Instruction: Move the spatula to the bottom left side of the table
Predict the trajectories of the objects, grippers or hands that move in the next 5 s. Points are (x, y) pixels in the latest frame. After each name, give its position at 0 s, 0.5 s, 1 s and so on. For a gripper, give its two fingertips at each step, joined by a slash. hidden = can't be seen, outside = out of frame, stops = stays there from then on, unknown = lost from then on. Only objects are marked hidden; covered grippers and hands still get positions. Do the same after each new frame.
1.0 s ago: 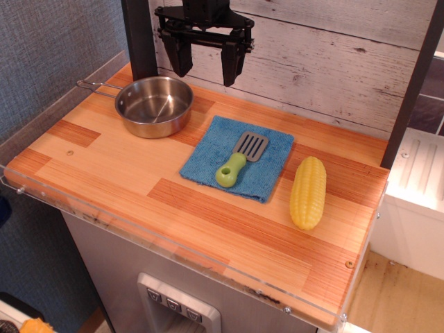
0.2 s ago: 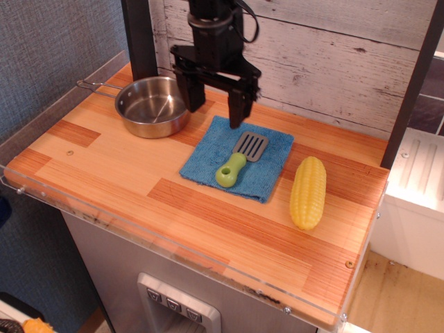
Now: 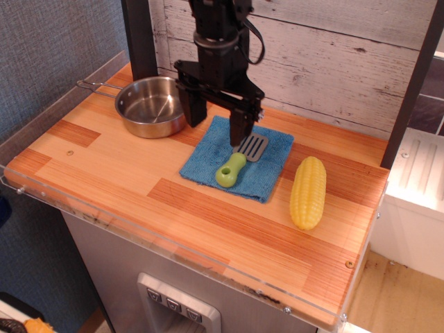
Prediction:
green-handled gray spatula: (241, 158) (241, 158) (241, 158) (241, 158) (243, 156) (201, 128) (112, 136) (73, 139) (67, 139) (66, 141) (64, 143)
black robot gripper: (194, 126)/(236, 145) (201, 144)/(245, 163) (206, 156)/(249, 176) (208, 163)/(244, 180) (224, 164)/(243, 173) (180, 134)/(200, 143) (88, 144)/(108, 153) (48, 147)/(68, 155) (44, 144)/(61, 152) (71, 129)/(98, 140) (97, 114)/(135, 129)

